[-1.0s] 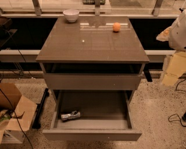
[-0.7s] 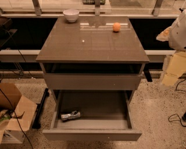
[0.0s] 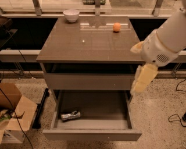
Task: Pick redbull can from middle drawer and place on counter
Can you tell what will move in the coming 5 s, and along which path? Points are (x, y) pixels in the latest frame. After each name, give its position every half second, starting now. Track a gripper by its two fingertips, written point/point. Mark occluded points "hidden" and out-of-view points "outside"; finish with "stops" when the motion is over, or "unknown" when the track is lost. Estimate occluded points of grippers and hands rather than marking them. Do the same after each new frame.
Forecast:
robot gripper with yellow fingers: (131, 50)/(133, 93) (116, 60)/(116, 100) (108, 66)/(107, 103) (102, 72)/(100, 106) (96, 80)/(92, 112) (91, 89)/(84, 117) (85, 94)/(76, 120) (81, 98)/(71, 121) (77, 101)/(68, 123) (77, 103)/(67, 124) (76, 106)/(67, 126)

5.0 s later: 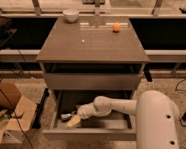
silver Red Bull can: (71, 116) (70, 116) (68, 118) (69, 116) (72, 108) (77, 97) (84, 85) (89, 72) (88, 55) (86, 47) (86, 44)
robot gripper with yellow fingers: (76, 106)/(67, 126) (75, 108)/(67, 125) (72, 113)/(68, 122) (72, 112)/(69, 119) (76, 105)/(73, 112) (82, 93)/(79, 102) (89, 81)/(87, 90) (94, 66)/(92, 76) (93, 49)/(91, 59) (90, 42)/(89, 51) (90, 40)/(88, 48)

